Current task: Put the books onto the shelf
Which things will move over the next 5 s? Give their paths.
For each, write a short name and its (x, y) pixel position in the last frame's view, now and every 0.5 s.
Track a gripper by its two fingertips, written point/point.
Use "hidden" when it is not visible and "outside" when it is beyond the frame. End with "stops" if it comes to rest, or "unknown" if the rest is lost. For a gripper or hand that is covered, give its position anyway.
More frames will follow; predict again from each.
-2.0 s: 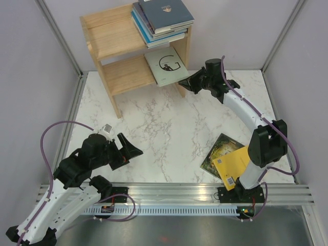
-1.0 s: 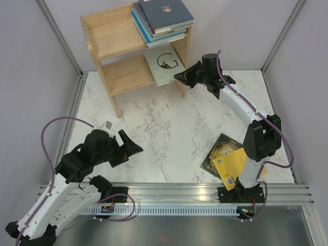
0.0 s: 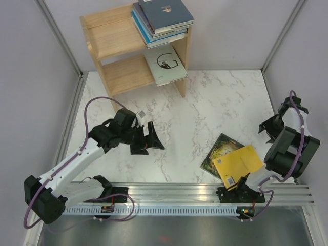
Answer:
yellow book: (239, 167) (231, 166) (197, 168) (195, 168) (195, 168) (193, 168) (189, 156) (187, 141) (186, 134) (185, 132) (182, 126)
dark green illustrated book: (227, 158) (222, 159) (186, 167) stops
robot's left gripper: (149, 153)/(163, 148) (145, 158)/(158, 152) (143, 158)/(156, 152) (146, 162)/(160, 156) (162, 162)/(175, 157) (174, 164)/(187, 159) (176, 163)/(188, 158) (176, 152)/(187, 145) (168, 144)/(173, 138) (171, 138)/(174, 133) (174, 131)/(175, 129)
robot's right gripper: (259, 134)/(266, 143) (241, 147)/(248, 156) (187, 137)/(193, 145) (208, 123)/(216, 130) (203, 151)/(210, 158) (199, 159)/(203, 165) (201, 146)/(201, 146) (201, 135)/(201, 135) (201, 128)/(201, 128) (199, 128)/(199, 128) (197, 117)/(196, 127)

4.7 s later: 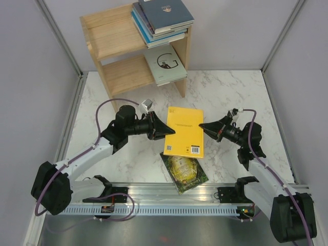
yellow book: (184, 132) (179, 121) (174, 116) (172, 114) (170, 106) (169, 89) (167, 72) (166, 61) stops
robot's left gripper: (174, 134)/(175, 132) (171, 124)/(172, 122) (163, 116)/(164, 114) (163, 118)/(163, 116) (161, 114)/(161, 112) (155, 120)/(160, 112) (137, 134)/(147, 125) (124, 142)/(134, 133) (116, 146)/(127, 137) (114, 149)/(125, 139) (124, 155)/(135, 146)
robot's right gripper: (199, 126)/(199, 126) (196, 114)/(196, 125) (195, 123)/(194, 135) (188, 121)/(187, 132) (185, 118)/(185, 120) (179, 105)/(179, 106) (185, 74)/(184, 76) (180, 63)/(180, 65) (183, 52)/(179, 67) (192, 66)/(189, 81) (191, 90)/(194, 103)

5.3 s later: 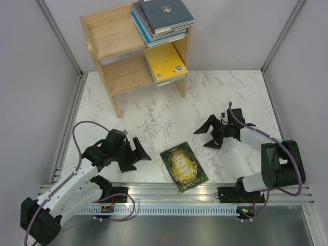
dark green illustrated book: (184, 167) (184, 167) (183, 167) (185, 166) (183, 156) (178, 137) (173, 122) (167, 122) (163, 113) (163, 110) (161, 106)
robot's left gripper: (137, 168)/(150, 159) (156, 175)/(170, 169) (175, 173)/(187, 165) (177, 172)/(185, 166) (179, 166)/(186, 158) (182, 144)/(186, 138) (171, 126)/(173, 119) (168, 130)/(171, 123) (162, 117)/(165, 110) (163, 115)/(166, 108) (161, 114)/(163, 107)
robot's right gripper: (195, 133)/(204, 145) (200, 150)/(212, 159) (191, 158)/(198, 167) (194, 166)/(197, 170) (194, 151)/(194, 151) (194, 131)/(194, 131) (194, 119)/(194, 120) (194, 114)/(194, 124) (190, 127)/(194, 138) (175, 123)/(180, 134) (171, 118)/(171, 119)

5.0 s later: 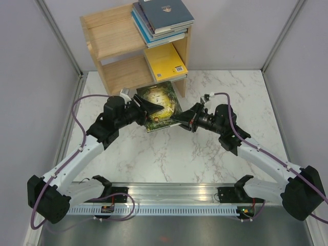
dark green illustrated book: (160, 106) (163, 106) (166, 90) (168, 66) (166, 61) (170, 65) (170, 66) (170, 66) (170, 66) (164, 63) (160, 61)
robot's left gripper: (160, 115)/(163, 107) (150, 117)/(154, 103) (140, 126)/(146, 115) (135, 132)/(142, 120) (126, 135)/(134, 123) (125, 135)/(134, 123) (127, 135)/(136, 123) (125, 136)/(134, 124) (125, 135)/(134, 123) (126, 134)/(137, 123) (126, 133)/(137, 121)
robot's right gripper: (171, 118)/(171, 119) (175, 119)/(175, 120) (175, 102)/(175, 103) (177, 74)/(177, 76) (177, 67)/(177, 70) (190, 68)/(191, 79) (185, 80)/(186, 82) (175, 86)/(175, 86) (173, 92)/(173, 92) (165, 85)/(165, 85) (160, 82)/(160, 82)

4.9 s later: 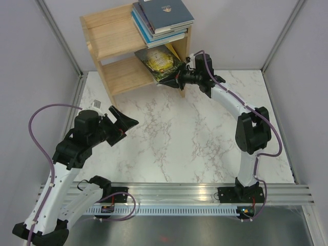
robot's left gripper: (126, 133)/(137, 122) (126, 132)/(137, 121) (117, 124)/(132, 114) (116, 133)/(133, 129) (108, 128)/(124, 124) (106, 118)/(121, 115) (109, 118)/(124, 118) (112, 119)/(127, 120) stops
robot's right gripper: (160, 82)/(160, 82) (162, 84)/(162, 84) (175, 90)/(183, 95) (197, 110)/(212, 112) (202, 122)/(218, 122) (208, 127)/(223, 126) (202, 129)/(217, 129) (207, 121)/(224, 119) (219, 120)/(236, 121) (223, 123)/(239, 124) (221, 116)/(237, 116)

